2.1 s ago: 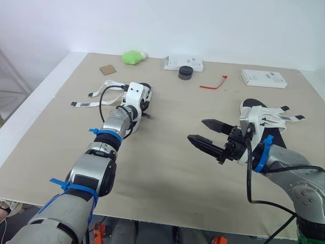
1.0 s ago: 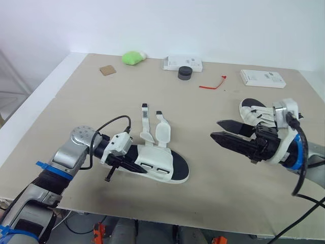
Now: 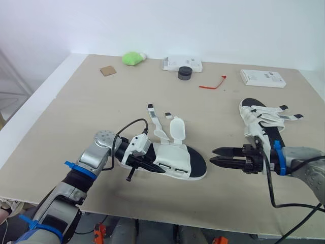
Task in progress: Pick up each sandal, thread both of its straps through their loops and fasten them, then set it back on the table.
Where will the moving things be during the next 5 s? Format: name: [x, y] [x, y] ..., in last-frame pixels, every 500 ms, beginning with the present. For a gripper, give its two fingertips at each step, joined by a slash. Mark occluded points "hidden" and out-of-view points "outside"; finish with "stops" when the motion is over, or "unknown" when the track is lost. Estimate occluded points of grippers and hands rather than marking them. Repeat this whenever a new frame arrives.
white and black strapped sandal: [164, 158] [170, 156] [175, 154] [175, 155] [172, 156] [170, 156] [169, 156] [168, 156] [166, 155] [163, 155] [162, 156]
left gripper: [166, 172]/[166, 165] [171, 168]/[171, 162] [178, 166]/[177, 160] [178, 166]/[178, 160] [177, 167]/[176, 161] [176, 168]/[174, 161] [175, 168]/[173, 161] [174, 167]/[173, 161] [168, 176]/[164, 155] [154, 127]/[151, 124] [153, 116]/[148, 122]
right gripper: [209, 160]/[212, 151] [204, 157]/[207, 152] [196, 156]/[199, 152] [190, 157]/[192, 153] [186, 158]/[188, 154] [184, 158]/[186, 154] [182, 158]/[184, 154] [180, 158]/[183, 154] [179, 157]/[181, 154] [177, 157]/[179, 154] [176, 158]/[178, 154]

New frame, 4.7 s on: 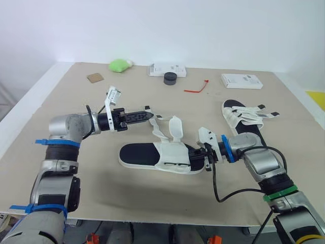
left gripper: [154, 115]/[152, 117] [152, 117]/[145, 125] [157, 113]/[147, 124] [159, 112]/[149, 123] [160, 113]/[152, 122] [158, 117]/[154, 121] [157, 112]/[156, 114] [163, 106]/[161, 107] [173, 141]/[171, 140] [170, 165]/[169, 161] [163, 174]/[170, 148]

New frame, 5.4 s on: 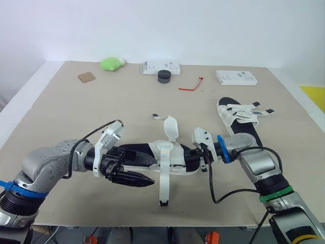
left gripper: [155, 182]/[157, 162] [156, 181]/[158, 162] [157, 181]/[159, 163] [157, 181]/[159, 163] [157, 181]/[159, 163] [157, 181]/[159, 163] [157, 181]/[159, 163] [157, 181]/[159, 163] [157, 181]/[159, 163] [156, 173]/[153, 161] [155, 168]/[150, 160]

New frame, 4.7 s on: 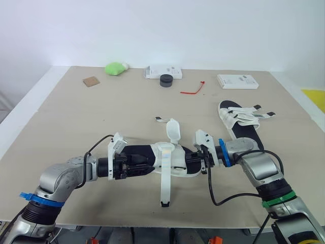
left gripper: [155, 168]/[150, 160] [155, 168]/[150, 160] [155, 168]/[150, 160] [141, 137]/[135, 141] [147, 189]/[145, 175] [160, 192]/[154, 181] [167, 183]/[164, 181] [156, 164]/[154, 163] [161, 138]/[159, 140] stops

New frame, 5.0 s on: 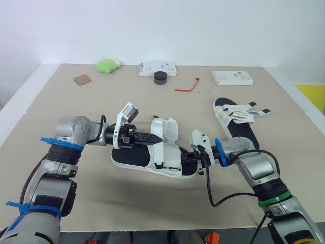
left gripper: [163, 140]/[160, 141] [165, 137]/[162, 138] [161, 139]/[159, 140] [168, 138]/[165, 139] [174, 138]/[171, 139] [180, 138]/[178, 139] [174, 140]/[171, 141] [167, 142]/[165, 143] [163, 137]/[160, 138] [164, 145]/[161, 146] [164, 155]/[162, 154]

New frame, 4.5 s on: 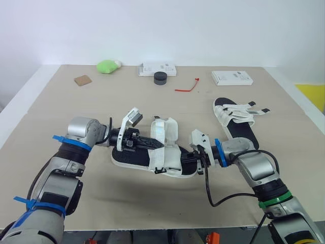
left gripper: [164, 145]/[161, 146] [164, 155]/[162, 154] [164, 164]/[162, 162] [164, 174]/[162, 170] [147, 162]/[144, 154] [157, 186]/[153, 171] [159, 189]/[154, 173] [157, 191]/[154, 186] [159, 190]/[157, 188] [164, 188]/[161, 187] [167, 186]/[164, 185]

